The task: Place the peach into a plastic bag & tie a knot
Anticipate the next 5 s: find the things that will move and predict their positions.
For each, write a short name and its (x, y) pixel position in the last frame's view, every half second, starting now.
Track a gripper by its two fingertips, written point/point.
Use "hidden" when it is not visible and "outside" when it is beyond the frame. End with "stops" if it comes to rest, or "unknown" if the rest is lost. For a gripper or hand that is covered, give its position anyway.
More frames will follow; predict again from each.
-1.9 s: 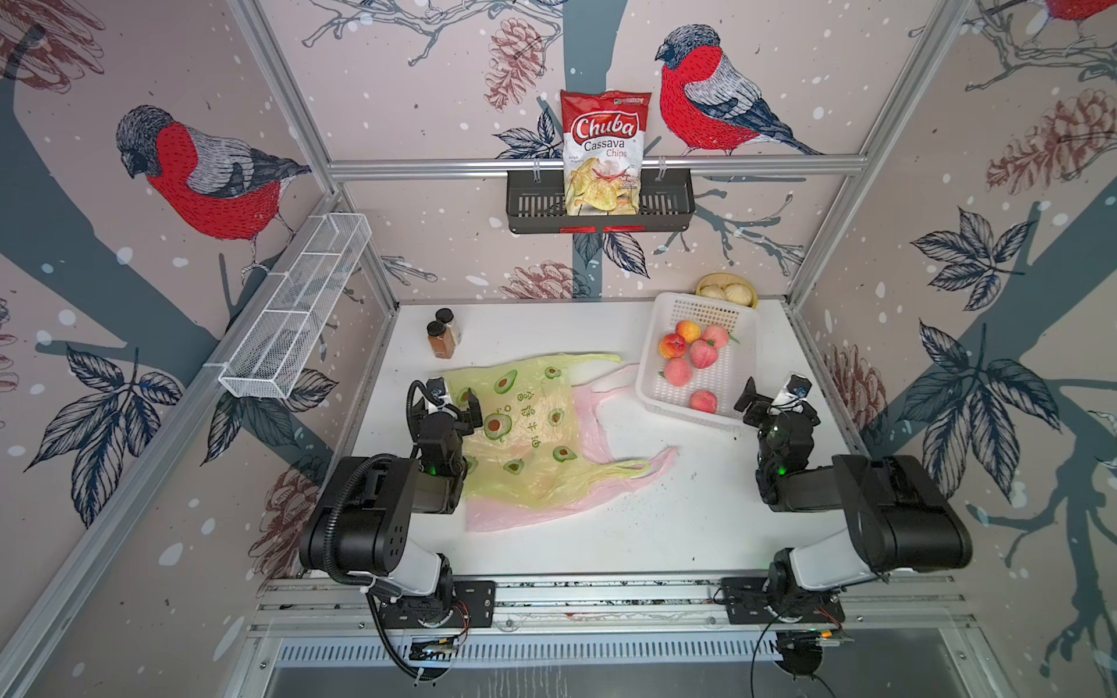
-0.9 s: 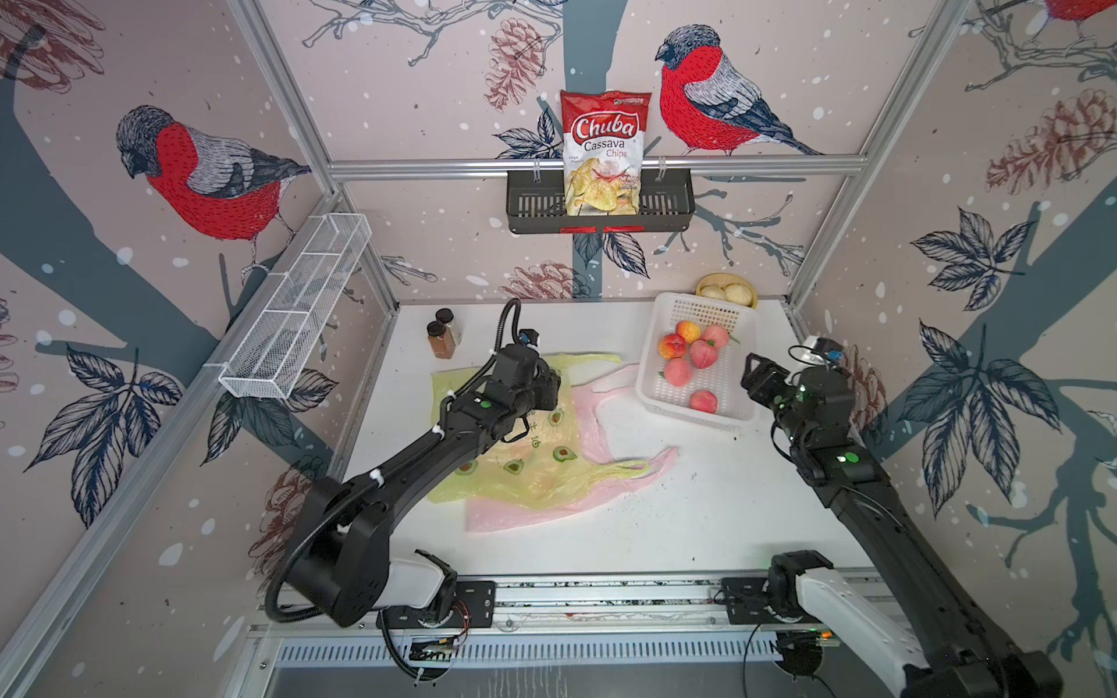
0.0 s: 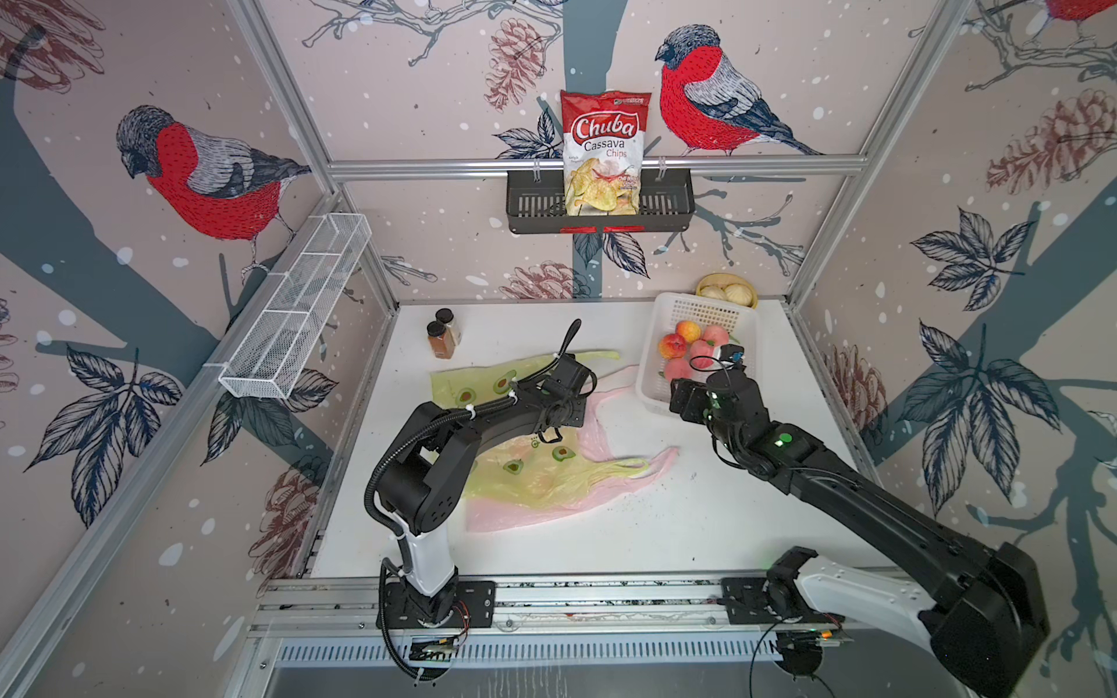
yellow-green avocado-print plastic bag: (529, 431) (536, 424) (557, 403) (555, 416) (553, 414) (556, 412) (557, 412) (555, 414) (552, 417) stops
pink peach: (702, 352) (702, 352) (702, 352) (698, 356) (698, 358) (685, 367) (630, 385) (600, 393) (598, 394) (594, 396) (569, 413)
robot's left gripper: (569, 408)/(569, 408) (563, 372)/(564, 372) (576, 350)/(577, 350) (589, 366)/(590, 366) (586, 363)/(586, 363) (589, 359)/(590, 359) (590, 358)/(590, 357) (579, 356)/(580, 356) stops
robot's right gripper: (673, 382)/(710, 389) (696, 342)/(727, 352) (691, 353)/(729, 364) (689, 349)/(725, 360) (689, 348)/(711, 357) (695, 346)/(720, 355) (612, 369)/(637, 372) (610, 355)/(641, 362) (681, 359)/(718, 371) (665, 360)/(694, 367) (673, 355)/(693, 359)

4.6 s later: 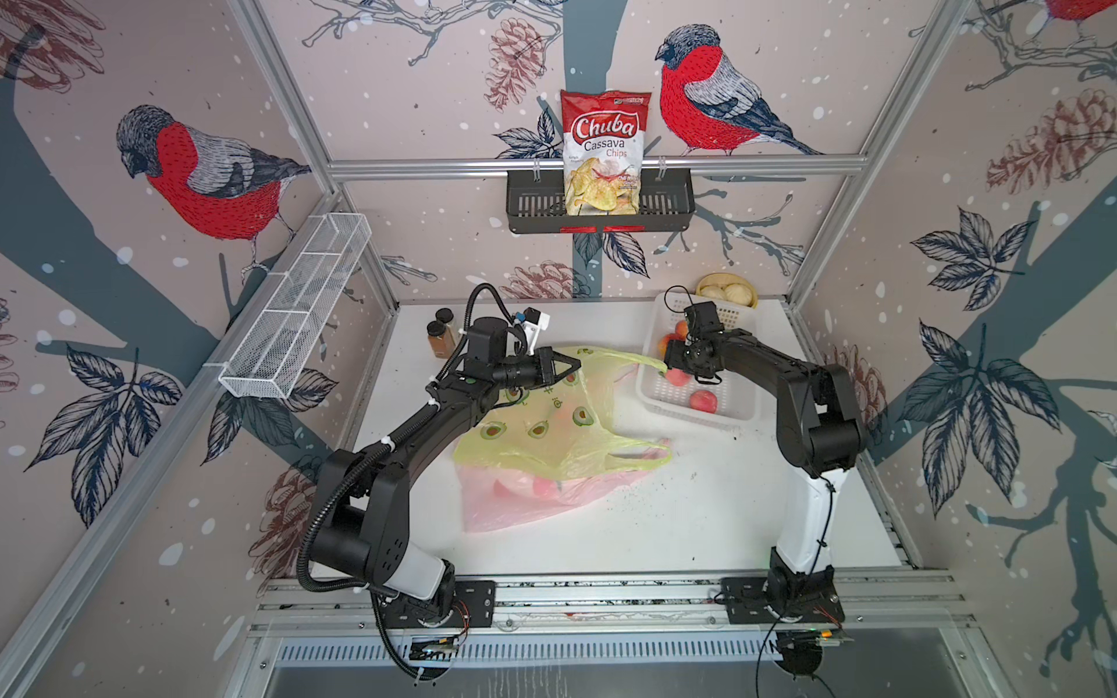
pink peach: (593, 396) (565, 415) hidden hidden hidden hidden (546, 436) stops
pink peach: (677, 373) (677, 372) (688, 385) (692, 397) (645, 396) (597, 373) hidden (567, 443) stops
pink-red peach: (703, 401) (703, 401) hidden hidden hidden hidden hidden (703, 401) (703, 401) (706, 390) (637, 405)
robot's left gripper: (579, 365)/(580, 365) (579, 366)/(579, 366) (585, 400)/(614, 409) (584, 403)/(604, 412) (590, 377)/(590, 377) (577, 354)/(578, 354) (571, 377)/(572, 377) stops
robot's right gripper: (665, 361)/(691, 367) (670, 357)/(690, 361) (685, 369)/(707, 375) (697, 380)/(718, 386) (636, 379)/(655, 382) (581, 357)/(605, 362) (592, 358)/(621, 362) (698, 368)/(731, 378) (694, 396)/(724, 403) (696, 379)/(713, 383) (626, 394)/(642, 395)

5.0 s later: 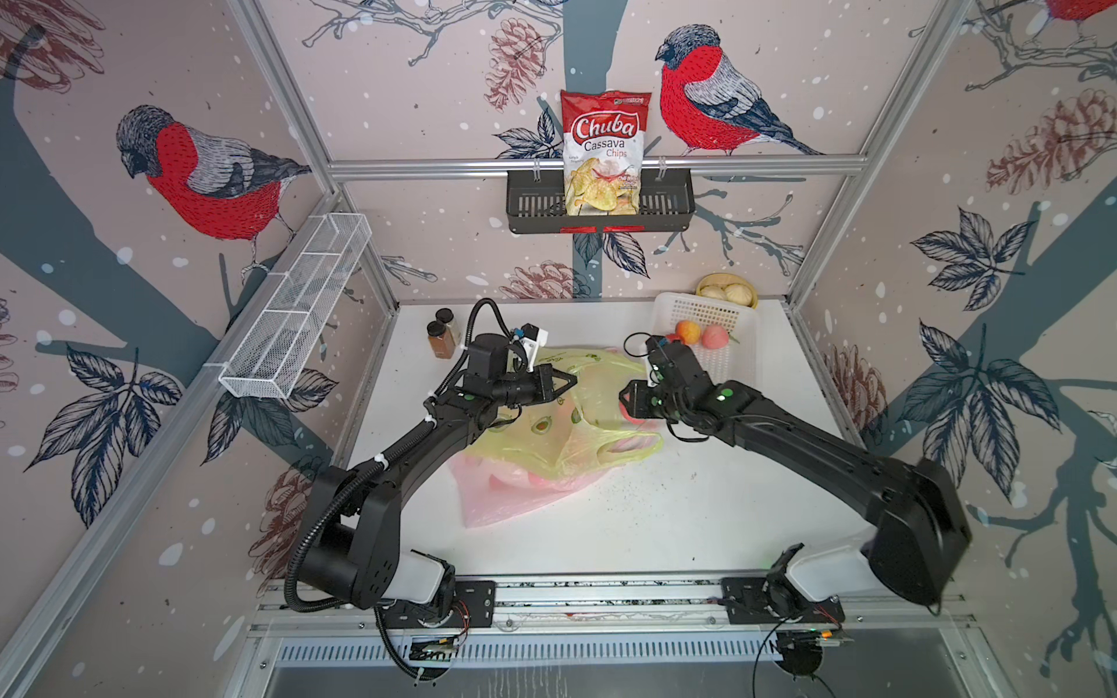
yellow-green avocado-print plastic bag: (560, 415) (550, 415) (548, 412) (548, 412) (548, 412) (548, 412) (543, 406) (536, 398) stops
pink plastic bag: (539, 450) (531, 455) (525, 457) stops
pink peach: (567, 443) (555, 431) (551, 427) (550, 426) (550, 426) (550, 426) hidden hidden hidden hidden hidden
pink-red peach: (632, 407) (581, 400) (575, 397) (574, 396) (574, 396) (574, 396) hidden hidden hidden hidden hidden
robot's left gripper: (575, 381)/(576, 380) (568, 384)/(569, 383) (562, 391)/(563, 391) (561, 391)/(562, 391) (562, 390)/(562, 390) (562, 390)/(562, 389) (537, 369)/(556, 365) (546, 379)/(580, 399) (558, 380)/(580, 393) (558, 381)/(559, 381) (557, 380)/(558, 381)
robot's right gripper: (620, 395)/(636, 396) (560, 375)/(587, 384) (569, 367)/(594, 374) (637, 398)/(660, 401) (642, 420)/(660, 421) (639, 426)/(654, 427) (629, 409)/(630, 409) (579, 383)/(580, 382) (566, 383)/(567, 382) (623, 349)/(654, 351) (636, 332)/(663, 343)

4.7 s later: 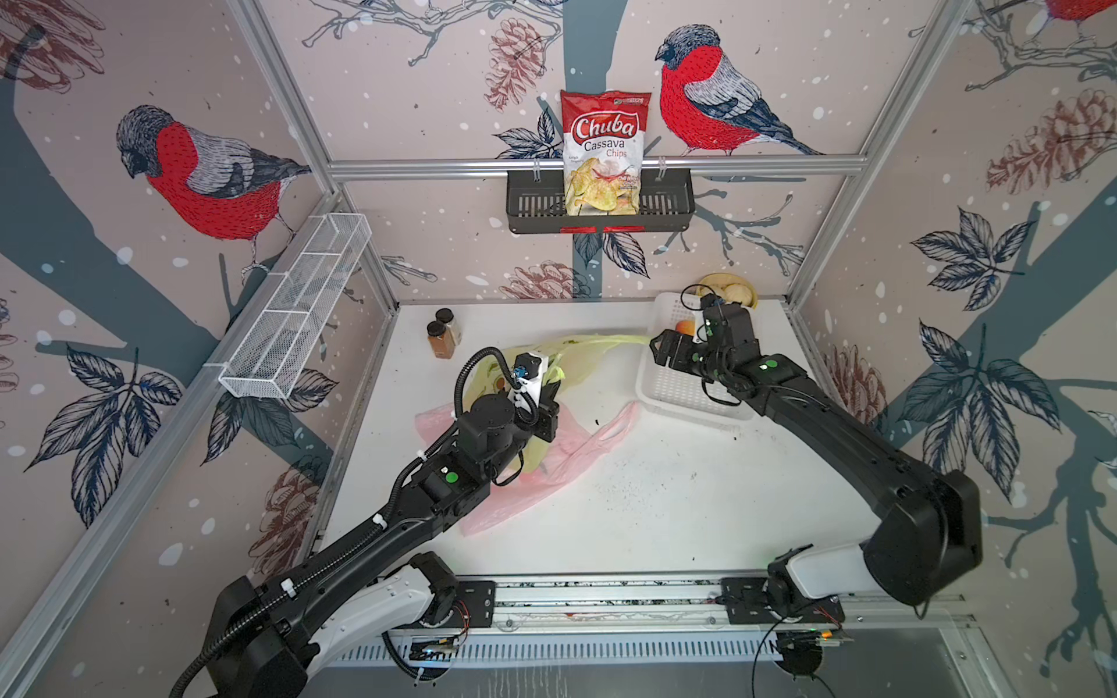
yellow-green avocado-print plastic bag: (532, 391) (534, 390) (544, 392) (584, 405) (616, 432) (630, 441) (634, 443) (634, 443) (634, 440) (635, 434) (630, 428)
pink peach: hidden hidden hidden (595, 469) (608, 493) (617, 503) (621, 505) (621, 506) (620, 501) (617, 494) (614, 491)
pink peach: hidden hidden hidden (621, 459) (631, 475) (637, 482) (639, 483) (639, 483) (639, 482) stops
pink-red peach: hidden hidden hidden (640, 450) (655, 471) stops
robot's left gripper: (558, 381)/(558, 381) (557, 381)/(558, 381) (539, 356)/(540, 356) (499, 329)/(500, 330) (572, 355)/(573, 356) (599, 359)/(599, 360) (606, 362)/(606, 362) (606, 363)/(606, 364) (572, 356)/(595, 374) (580, 342)/(594, 350) (582, 350)/(583, 350)
robot's right gripper: (651, 343)/(686, 353) (626, 331)/(648, 341) (606, 303)/(606, 303) (667, 308)/(668, 308) (706, 355)/(707, 355) (682, 311)/(710, 311) (585, 330)/(606, 322) (585, 335)/(589, 333) (588, 323)/(589, 323) (573, 321)/(574, 321) (592, 317)/(593, 317)

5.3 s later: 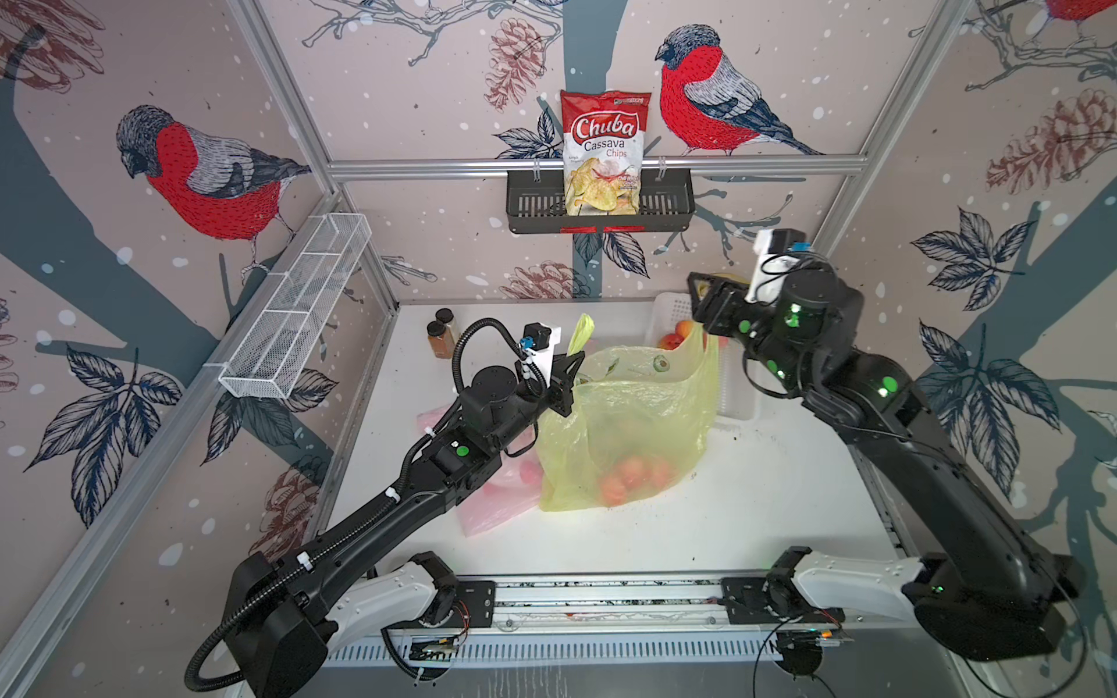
robot's left gripper: (582, 353)/(583, 354) (585, 358)/(587, 359) (586, 360)/(587, 361) (584, 358)/(585, 359) (585, 360)/(585, 361) (602, 365)/(603, 366) (613, 369)/(613, 369) (623, 367)/(623, 367) (619, 365)/(631, 381) (626, 375)/(637, 395) (619, 368)/(631, 387)
robot's right gripper: (690, 278)/(721, 284) (699, 301)/(732, 305) (687, 303)/(722, 307) (686, 304)/(718, 306) (694, 306)/(709, 307) (637, 340)/(637, 339) (598, 343)/(598, 343) (608, 343)/(609, 342) (606, 351)/(606, 351) (603, 354)/(603, 353) (598, 360)/(599, 360)

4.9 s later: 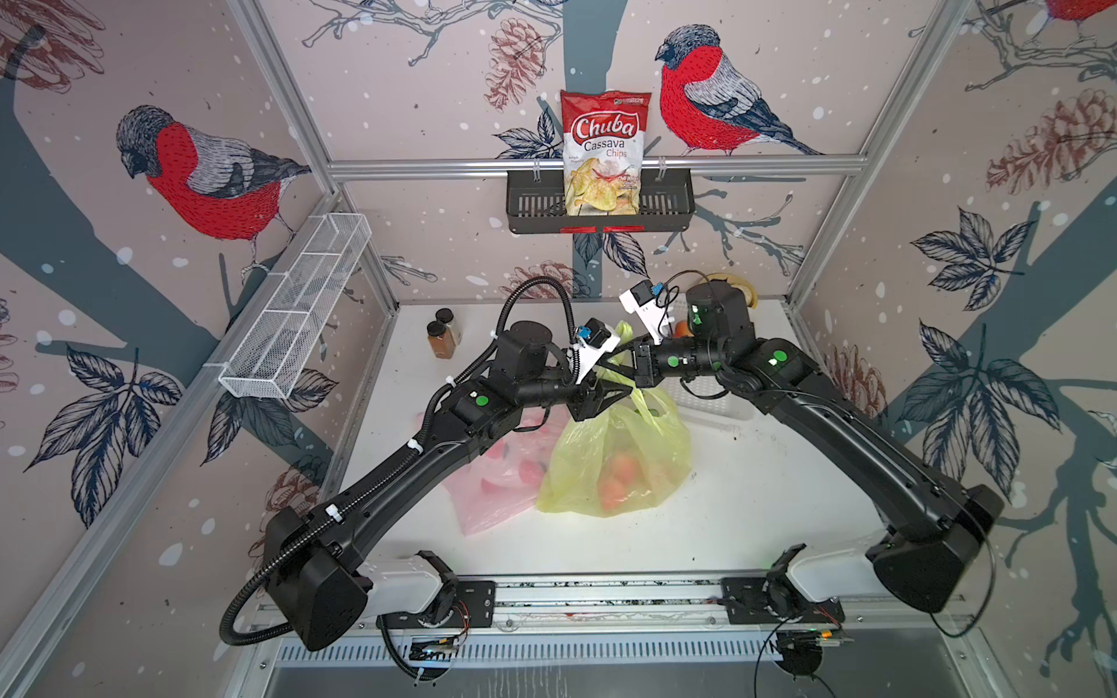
robot's right gripper: (599, 361)/(600, 360) (594, 359)/(594, 359) (628, 337)/(643, 332) (621, 333)/(633, 331) (638, 346)/(638, 346) (638, 365)/(638, 364) (617, 414)/(617, 413) (619, 394)/(619, 393) (618, 392)/(619, 392) (613, 402)/(614, 402) (614, 407)/(618, 406)

